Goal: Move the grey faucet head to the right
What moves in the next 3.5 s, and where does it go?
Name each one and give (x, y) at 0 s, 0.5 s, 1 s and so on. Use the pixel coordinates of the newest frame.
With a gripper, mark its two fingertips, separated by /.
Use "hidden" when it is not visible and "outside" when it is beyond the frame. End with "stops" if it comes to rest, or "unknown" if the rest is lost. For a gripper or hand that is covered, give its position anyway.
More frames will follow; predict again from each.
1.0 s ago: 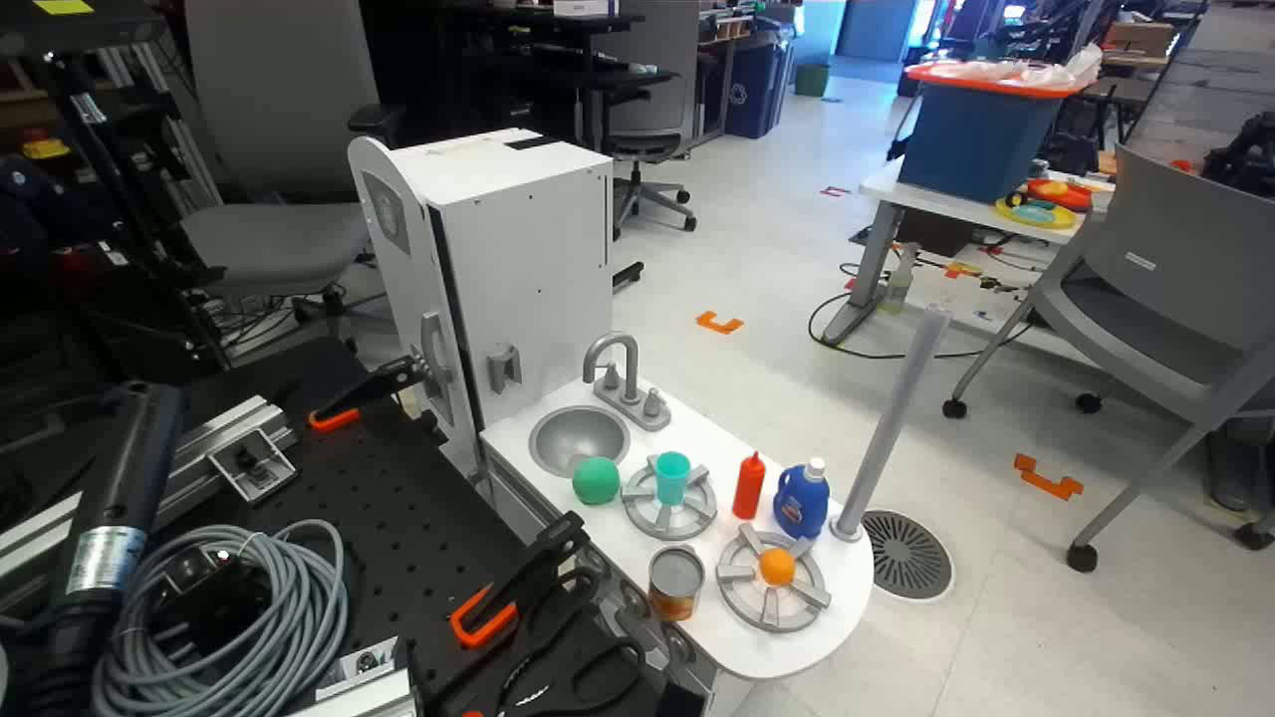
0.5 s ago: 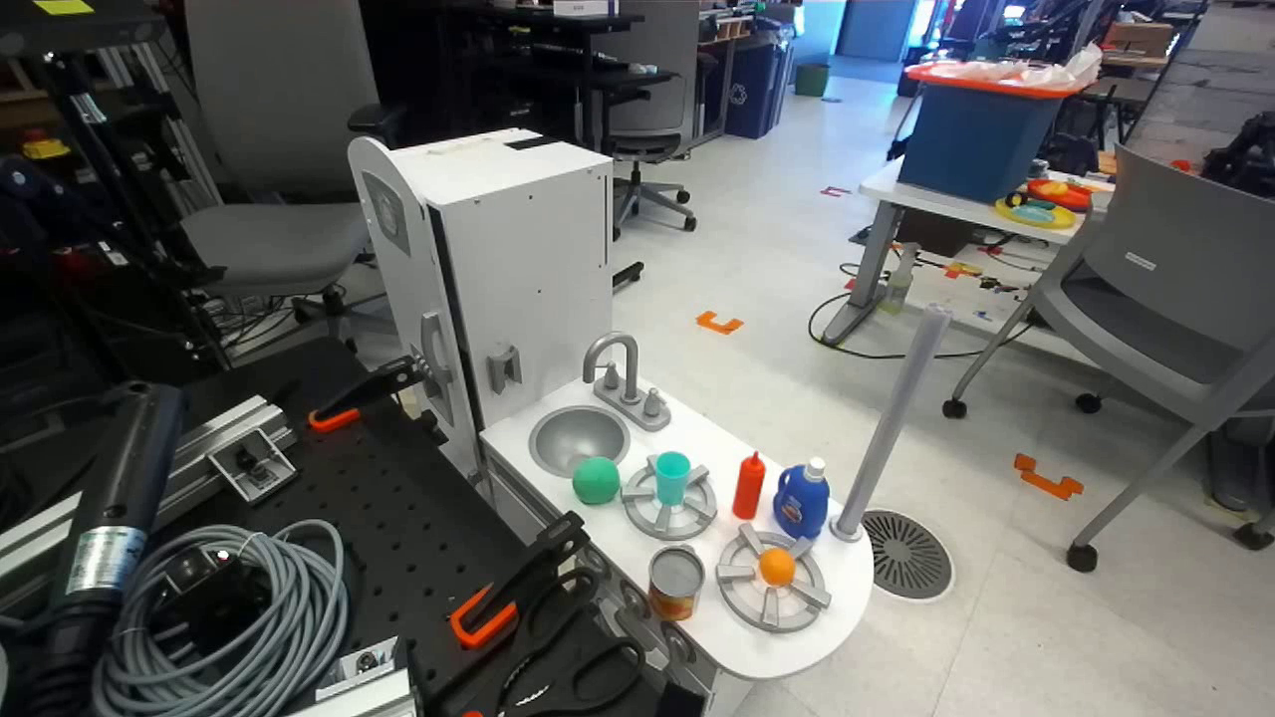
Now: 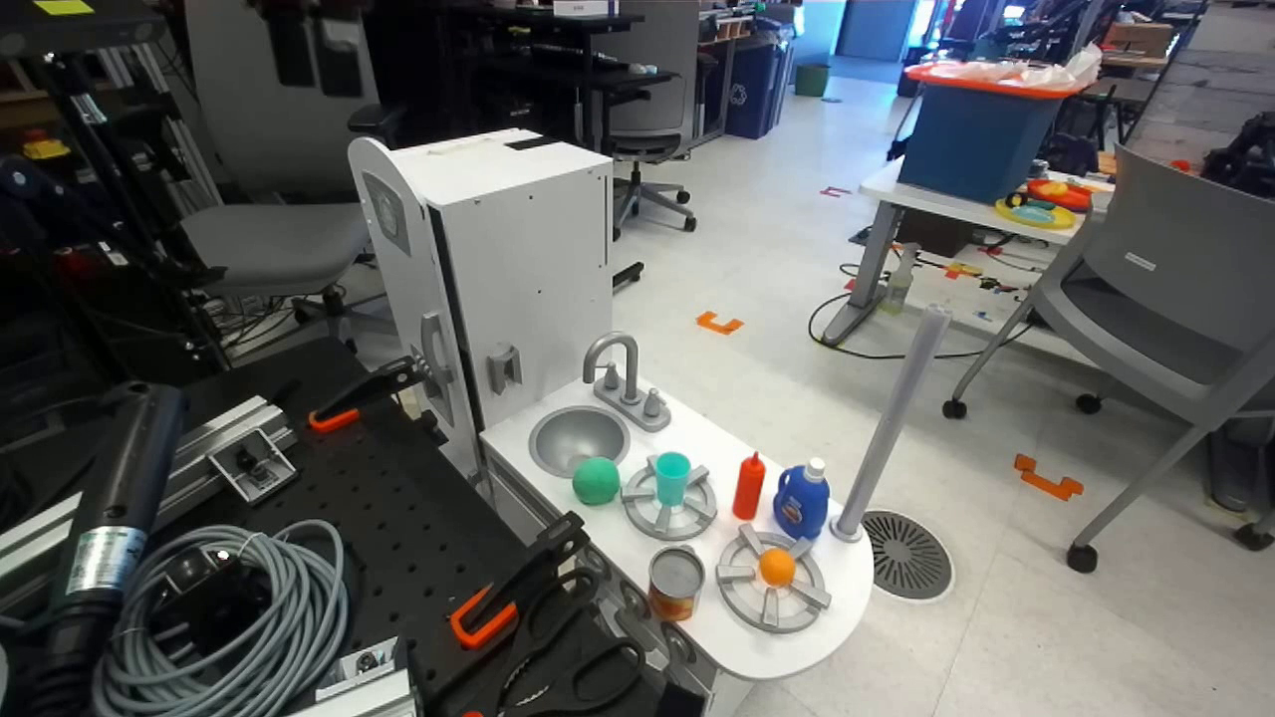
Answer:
grey curved faucet spout: (612, 364) (612, 364) (612, 364) (612, 364) (612, 364) (619, 368) (641, 372) (645, 372)
gripper: (343, 90)/(301, 83) (511, 244)/(475, 219) (600, 344)/(570, 313) (597, 374)/(565, 351) (611, 379)/(578, 359) (632, 390)/(598, 371) (667, 402)/(635, 380) (731, 405)/(700, 382)

